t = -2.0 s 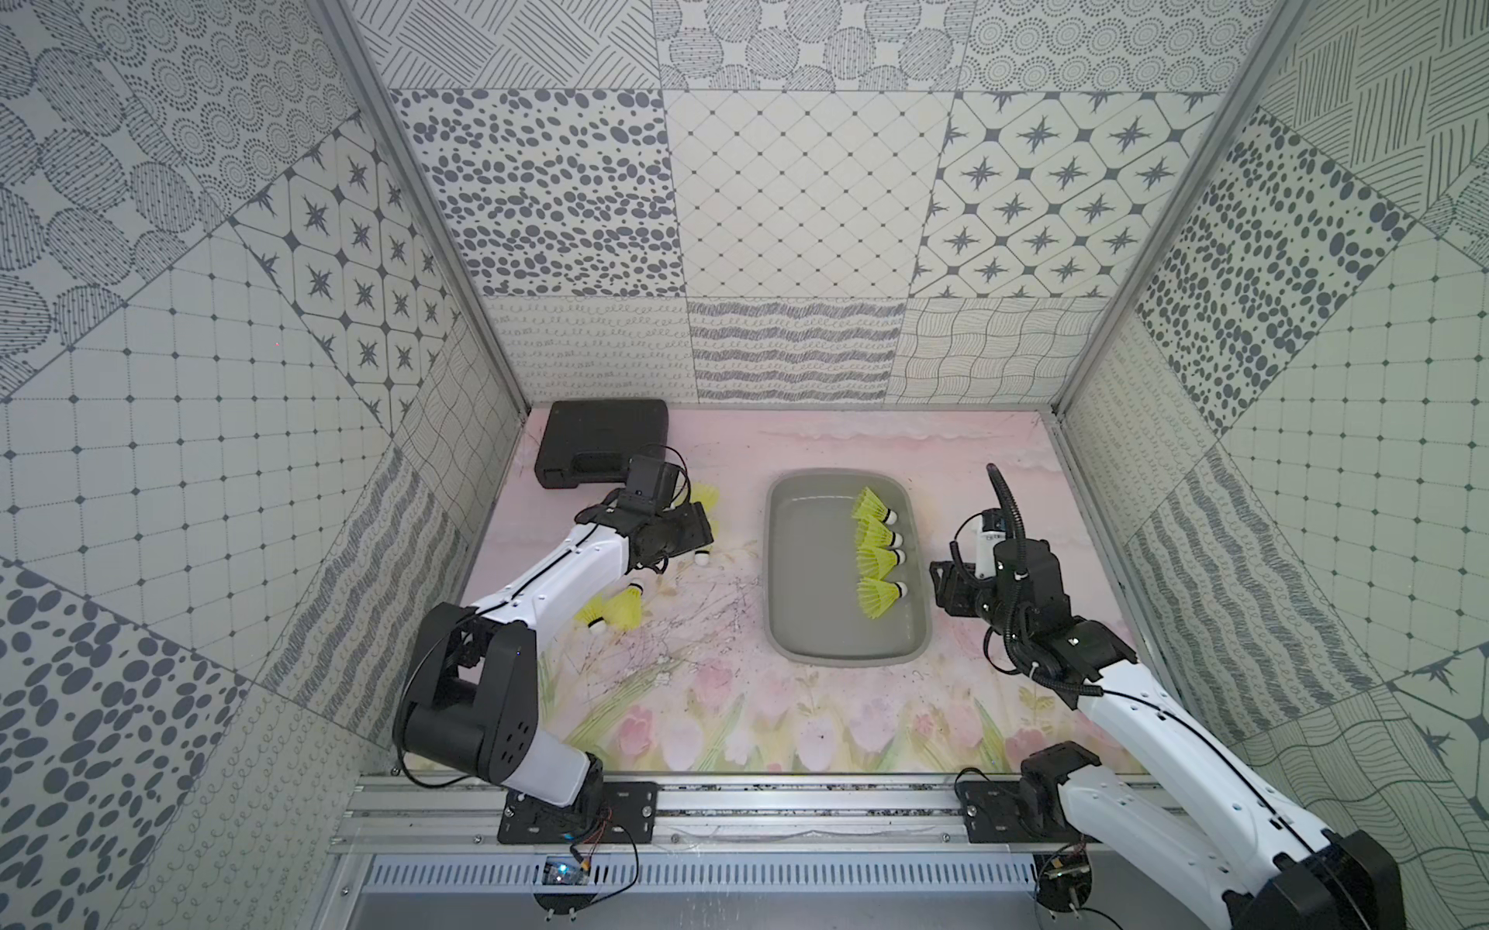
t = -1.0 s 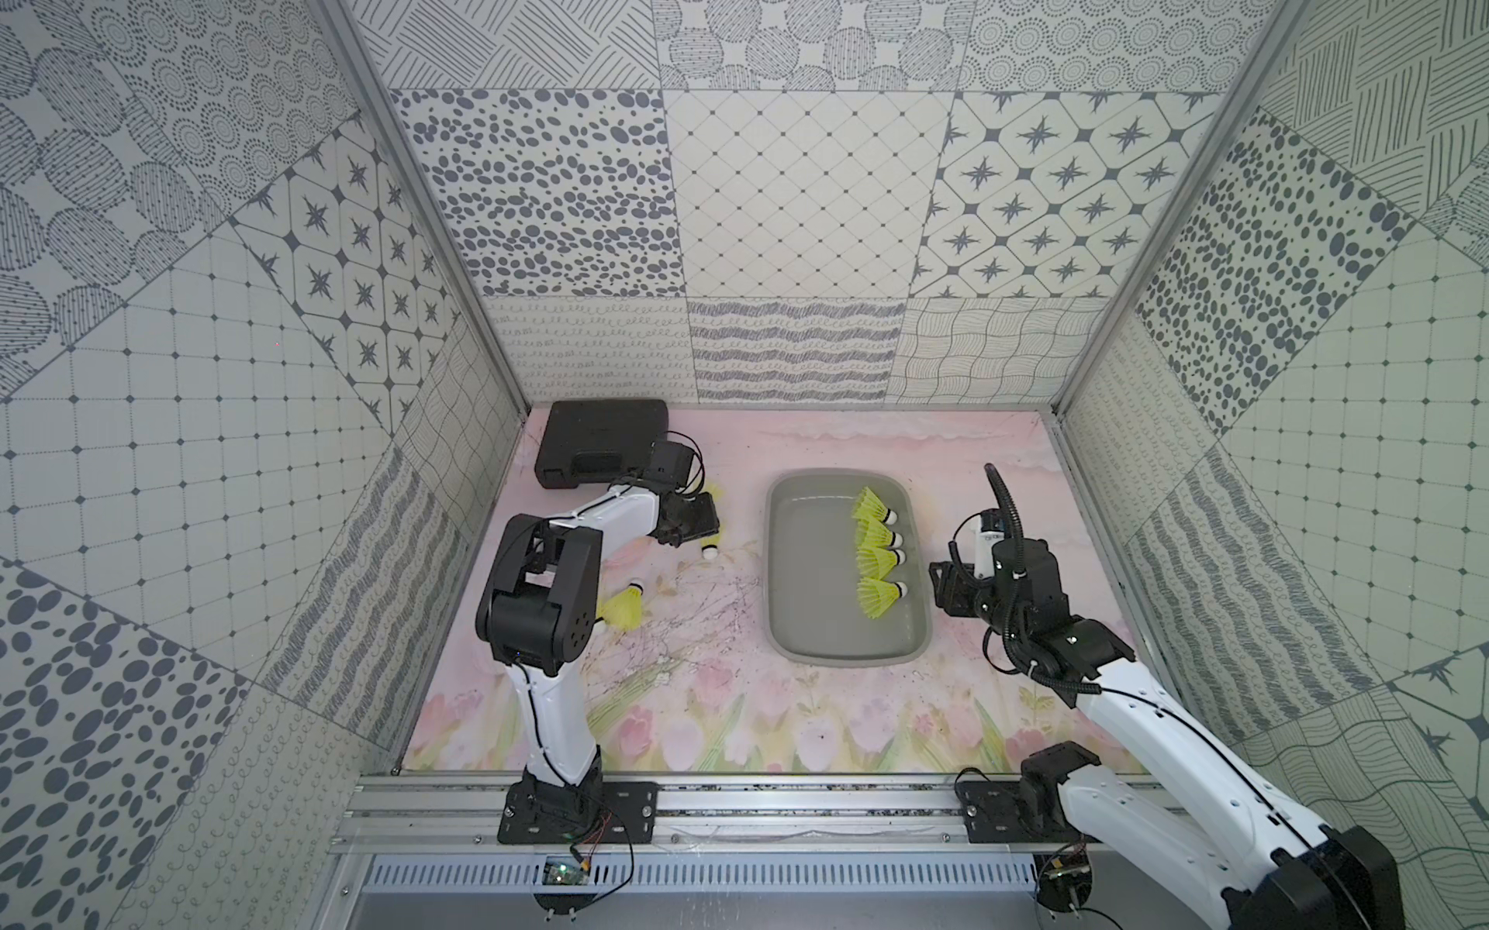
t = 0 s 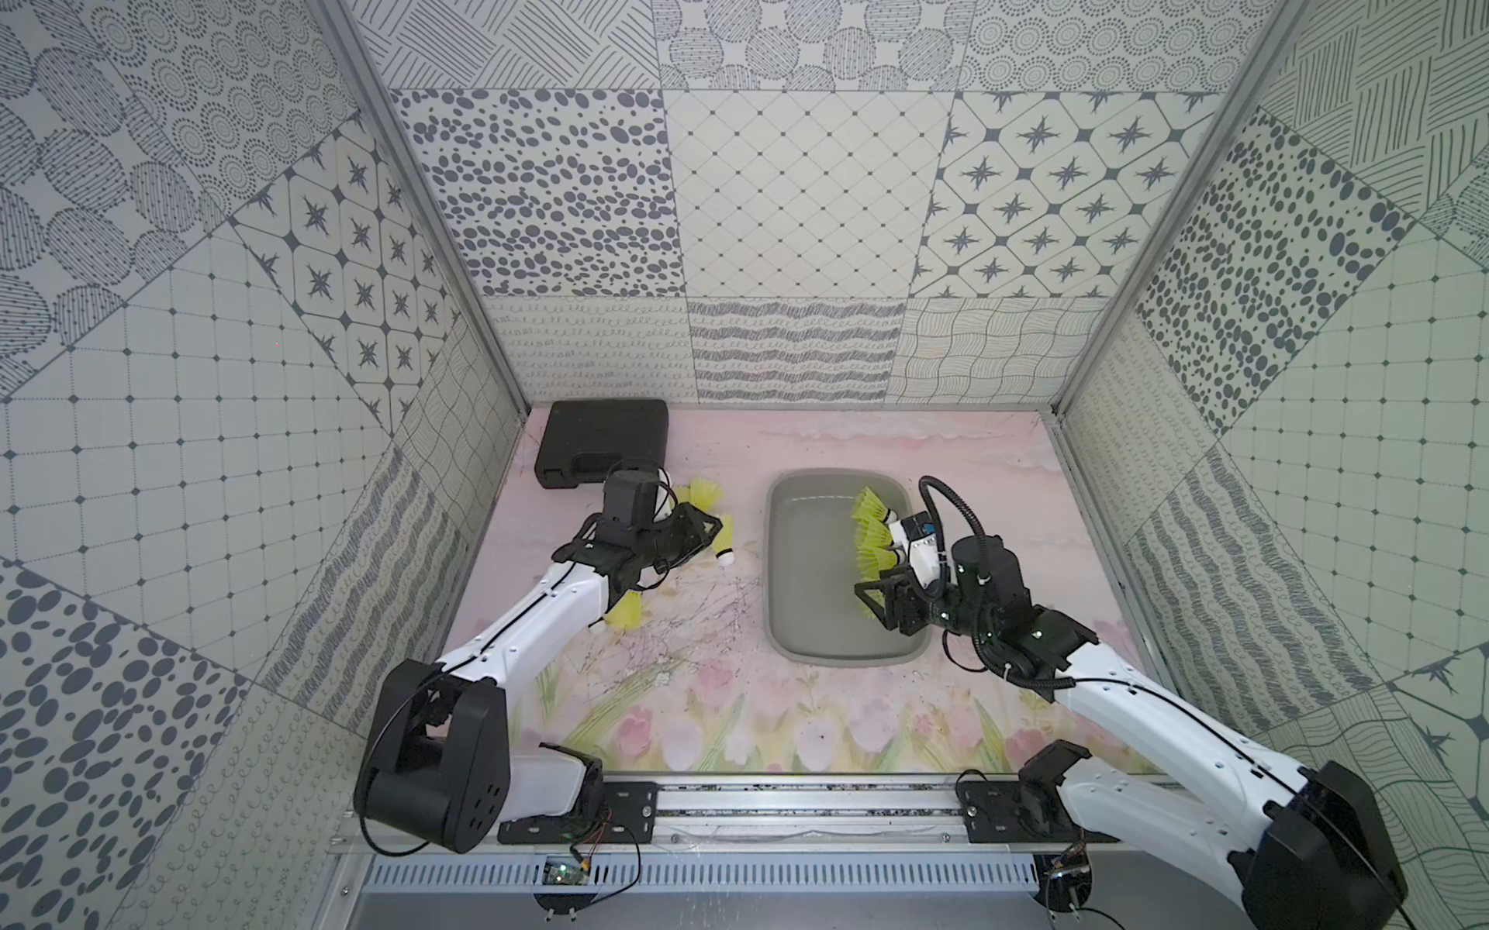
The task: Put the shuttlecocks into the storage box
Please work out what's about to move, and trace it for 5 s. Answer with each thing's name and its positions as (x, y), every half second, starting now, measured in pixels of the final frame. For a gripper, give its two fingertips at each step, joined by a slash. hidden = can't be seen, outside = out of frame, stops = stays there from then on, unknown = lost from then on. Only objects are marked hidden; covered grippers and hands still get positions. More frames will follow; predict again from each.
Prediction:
yellow shuttlecock: (721, 539) (751, 539) (776, 539) (785, 539) (793, 539) (797, 548) (801, 557) (804, 561) (809, 567) (838, 592) (874, 615)
robot's left gripper: (709, 533)/(720, 524) (751, 534)/(761, 525) (759, 533)/(768, 525) (758, 536)/(770, 524) (755, 509)/(780, 497) (775, 521)/(795, 525) (782, 549)/(796, 554) (791, 558)/(791, 558) (801, 560)/(802, 560) (832, 585)/(832, 585) (873, 607)/(873, 606)
robot's right gripper: (855, 589)/(879, 577) (786, 594)/(806, 575) (765, 574)/(783, 561) (771, 565)/(781, 558) (794, 570)/(804, 563) (806, 583)/(815, 574) (806, 588)/(814, 578) (805, 591)/(824, 572) (865, 566)/(897, 555) (909, 583)/(943, 586) (909, 589)/(940, 594)

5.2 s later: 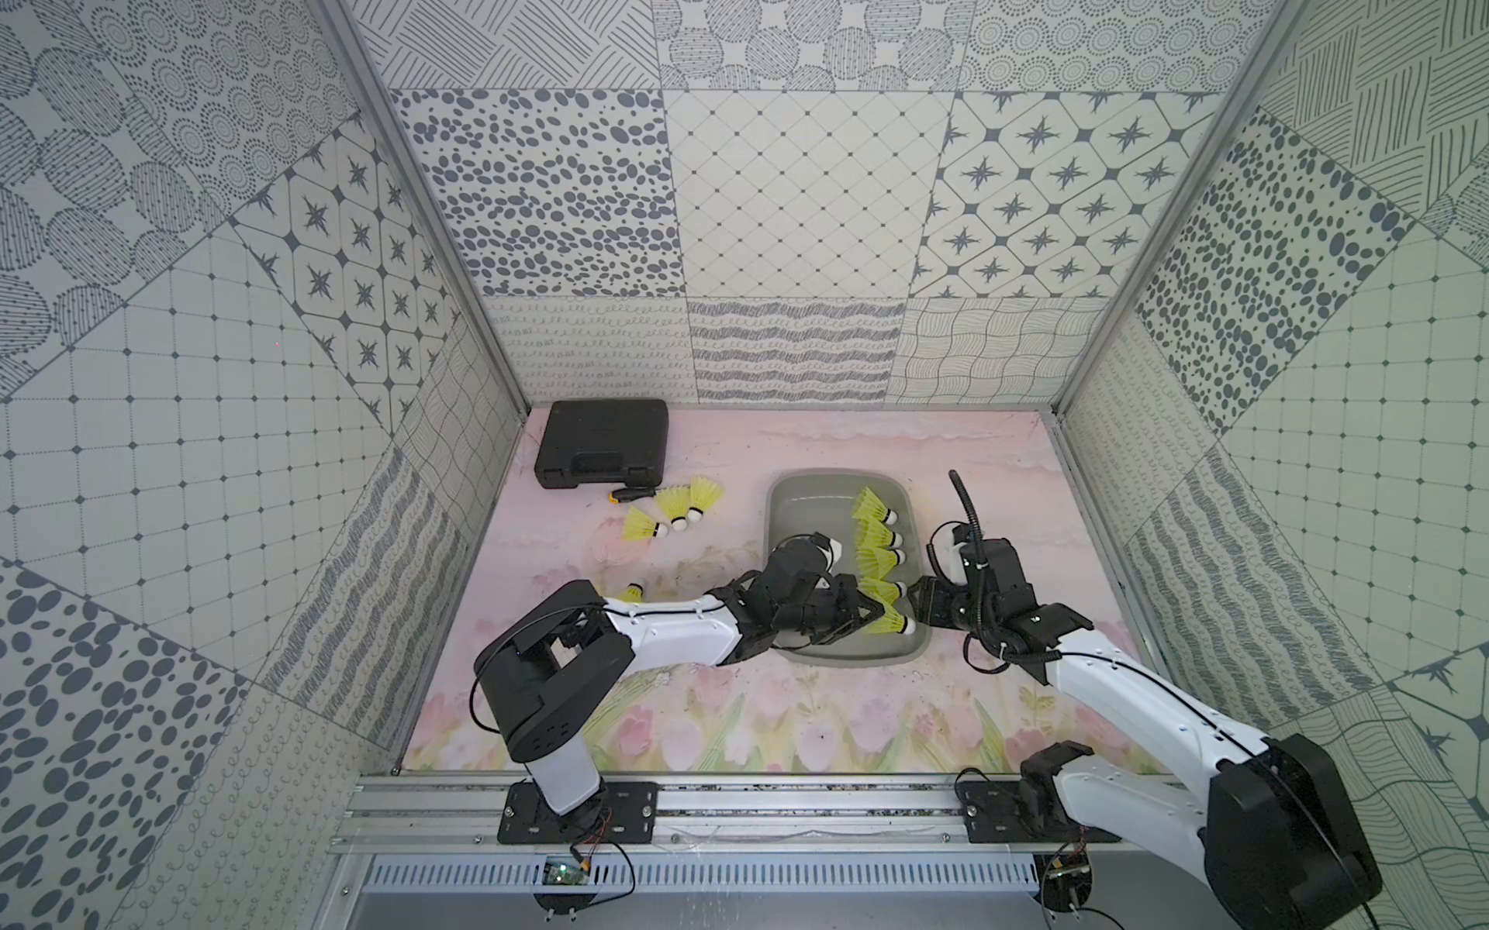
robot's left gripper: (883, 611)/(884, 611) (887, 615)/(888, 615) (886, 622)/(887, 622) (886, 625)/(889, 622) (883, 624)/(896, 613) (871, 627)/(890, 613) (859, 617)/(884, 606) (775, 556)/(804, 547) (658, 542)/(692, 529) (616, 528)/(649, 516) (624, 504)/(653, 498)
robot's right gripper: (909, 592)/(938, 596) (908, 594)/(938, 599) (907, 594)/(937, 598) (907, 594)/(937, 598) (907, 594)/(937, 598) (907, 594)/(937, 598) (908, 592)/(938, 597) (924, 575)/(956, 578) stops

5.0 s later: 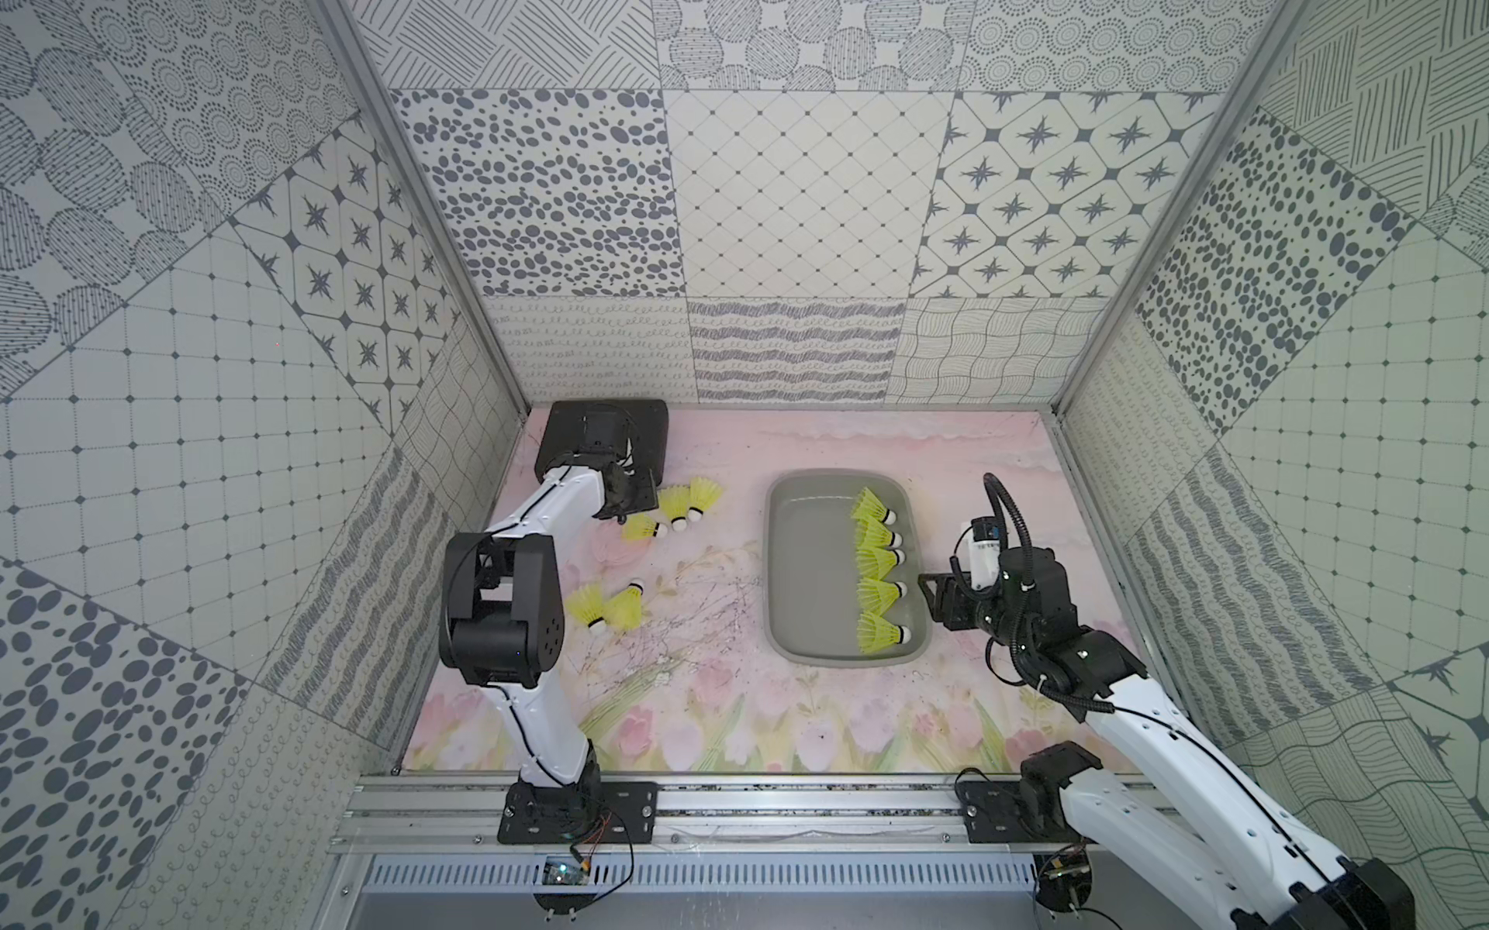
yellow shuttlecock: (642, 528) (644, 530) (635, 544) (677, 556) (715, 558) (752, 561) (777, 563) stops
robot's left gripper: (624, 504)/(653, 498) (635, 514)/(646, 511) (639, 524)/(640, 524) (676, 536)/(677, 536) (743, 543)/(744, 543) (769, 540)/(770, 540) (773, 538)/(774, 538) (769, 537)/(785, 528) (760, 545)/(780, 542) (760, 564)/(771, 564) (765, 566)/(766, 566)
robot's right gripper: (919, 579)/(952, 577) (917, 581)/(949, 580) (913, 583)/(944, 579) (864, 591)/(888, 570) (810, 608)/(826, 580) (786, 595)/(801, 570) stops

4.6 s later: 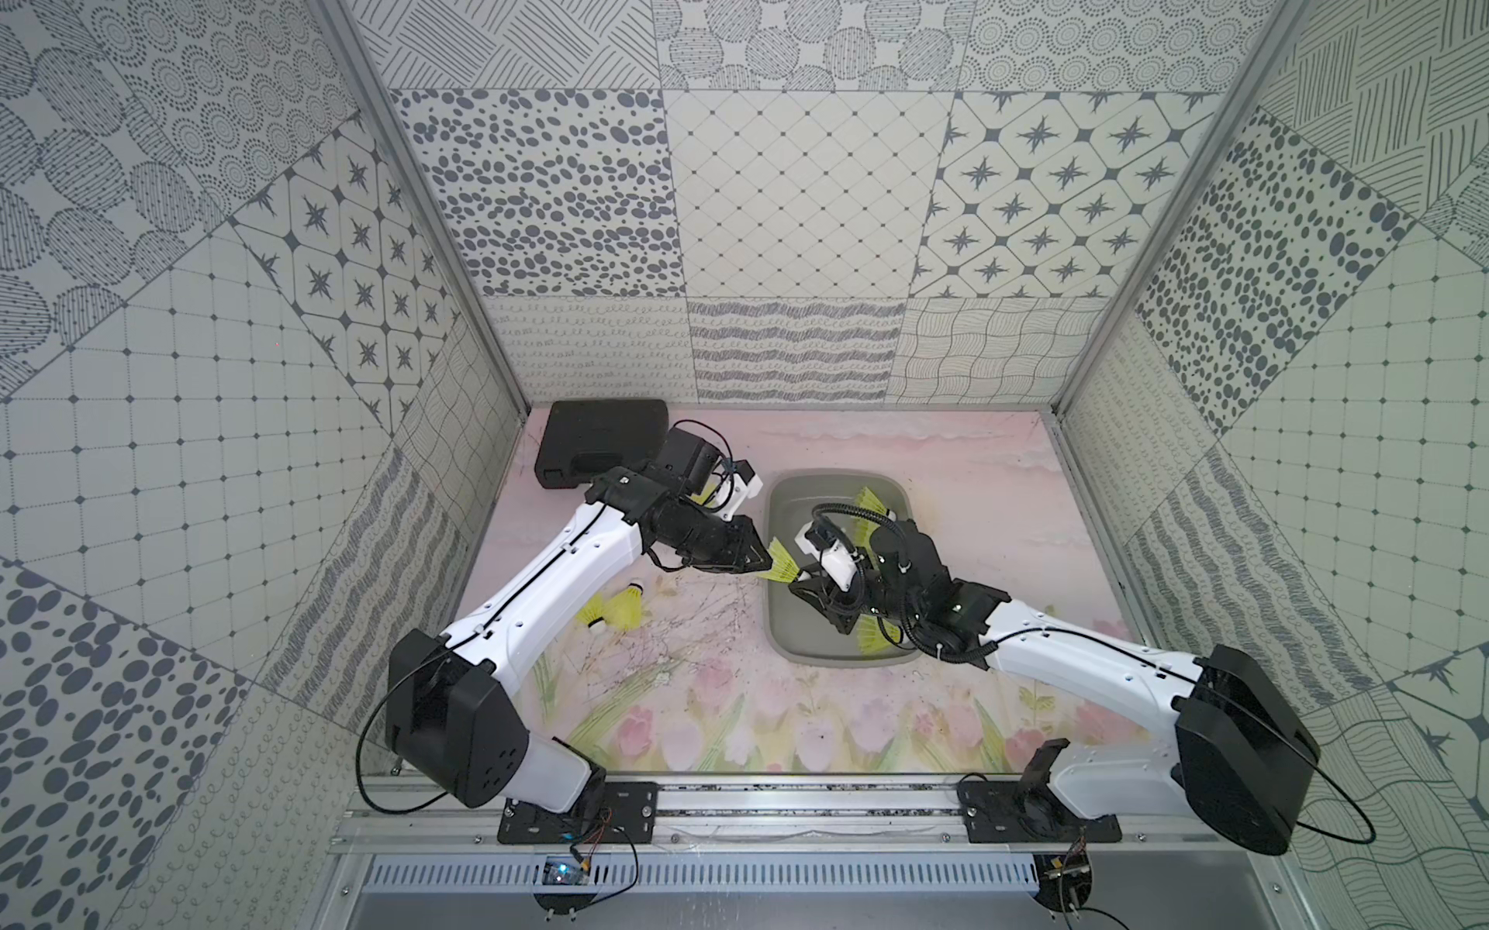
yellow shuttlecock: (784, 563) (784, 561) (790, 551) (807, 525) (811, 509) stops
robot's left gripper: (761, 565)/(770, 565) (766, 565)/(767, 565) (780, 546)/(781, 546) (807, 515)/(807, 515) (814, 501)/(814, 501) (809, 502)/(810, 502) (804, 502)/(804, 502) (798, 499)/(805, 496) (794, 496)/(804, 493) (792, 492)/(804, 488) (777, 479)/(791, 474)
robot's right gripper: (789, 589)/(797, 577) (788, 590)/(801, 570) (838, 573)/(866, 551) (883, 575)/(915, 560) stops

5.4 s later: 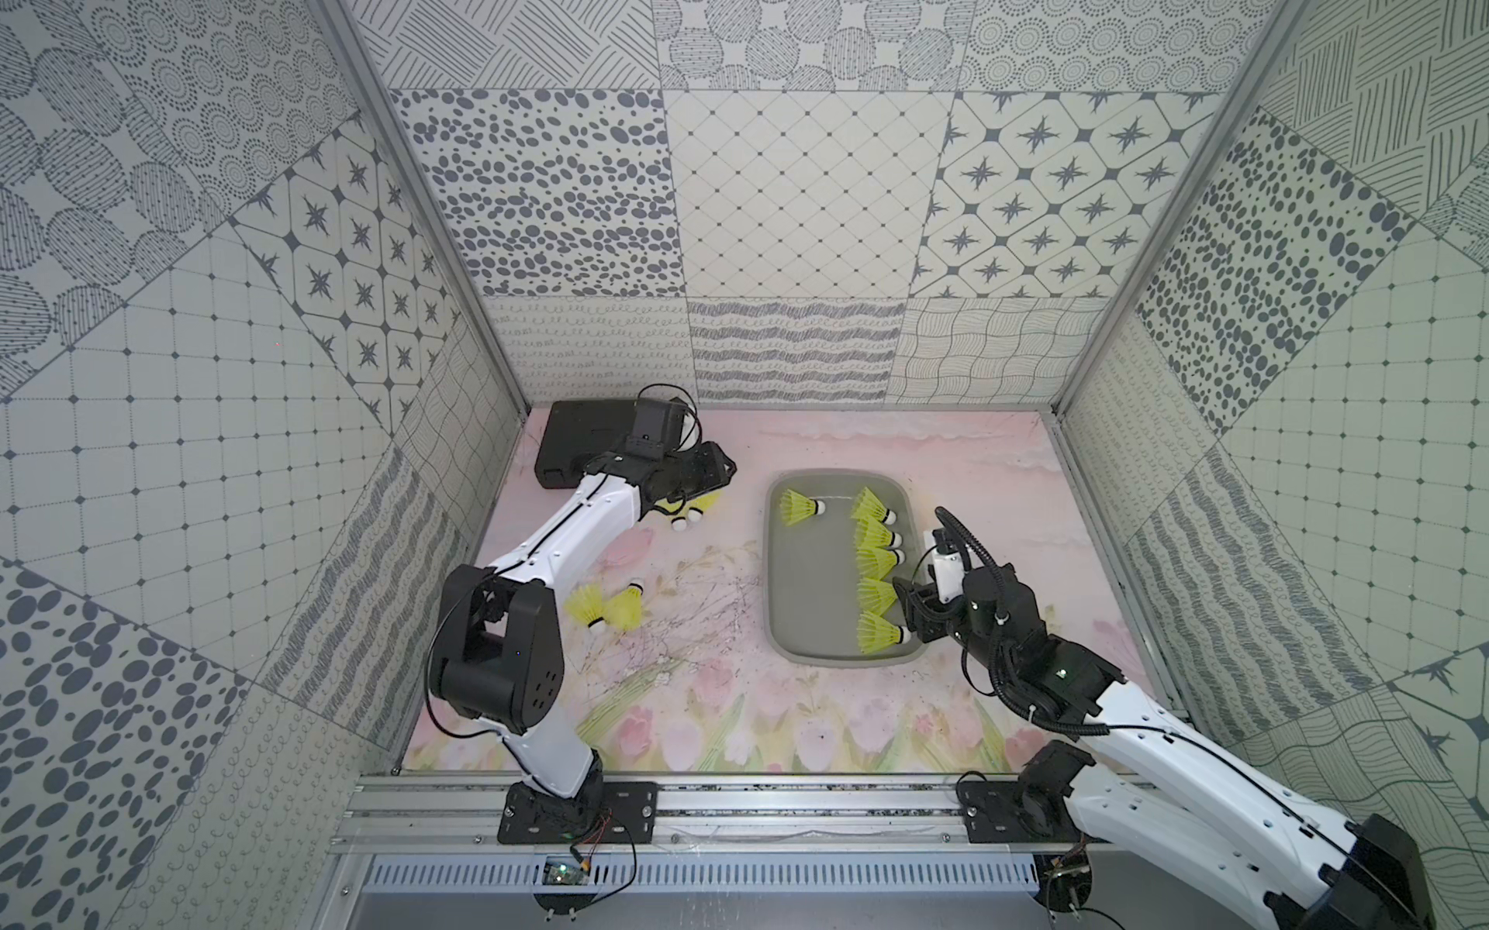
yellow shuttlecock: (675, 502) (675, 502) (675, 502) (676, 502) (674, 509) (682, 522) (713, 530) (743, 538) (749, 538) (751, 536) (767, 539)
robot's left gripper: (717, 476)/(735, 468) (651, 508)/(677, 493) (654, 519)/(682, 502) (659, 511)/(683, 498) (666, 510)/(676, 505) (666, 525)/(676, 518) (710, 532)/(720, 526) (737, 536)/(746, 529) (739, 537)/(748, 530) (737, 535)/(750, 525) (728, 513)/(751, 502)
robot's right gripper: (894, 581)/(928, 570) (895, 582)/(929, 572) (895, 583)/(929, 573) (893, 585)/(927, 575) (892, 586)/(926, 575) (869, 587)/(899, 574) (798, 599)/(822, 581) (748, 587)/(770, 570) (744, 569)/(762, 558) (746, 565)/(757, 559) (766, 566)/(777, 558)

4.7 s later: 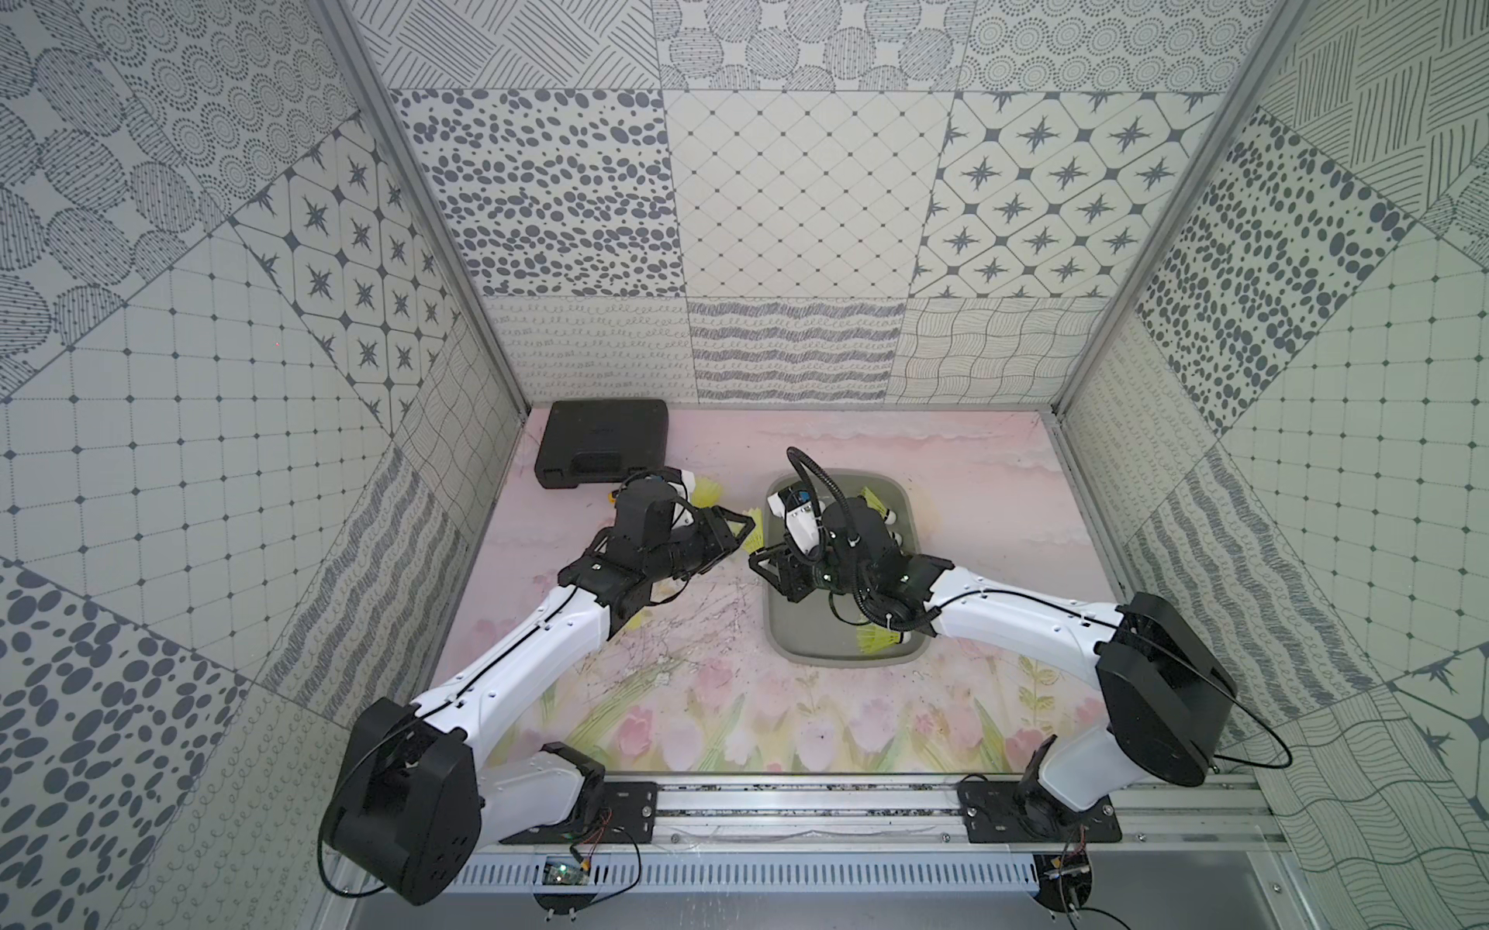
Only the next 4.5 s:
yellow shuttlecock: (751, 535) (777, 542) (784, 551) (784, 558) (781, 560) (777, 563) (787, 555) (803, 544) stops
robot's left gripper: (735, 535)/(752, 522) (727, 504)/(754, 498) (747, 526)/(768, 530) (758, 543)/(774, 548) (766, 550)/(775, 552) (773, 555)/(774, 555) (782, 543)/(782, 543) (802, 534)/(802, 534) stops
robot's right gripper: (749, 564)/(760, 557) (780, 573)/(790, 563) (791, 582)/(800, 571) (790, 590)/(798, 578) (789, 591)/(798, 578) (788, 591)/(804, 572) (829, 572)/(861, 548) (863, 561)/(901, 544) (873, 567)/(910, 551) (875, 568)/(912, 552)

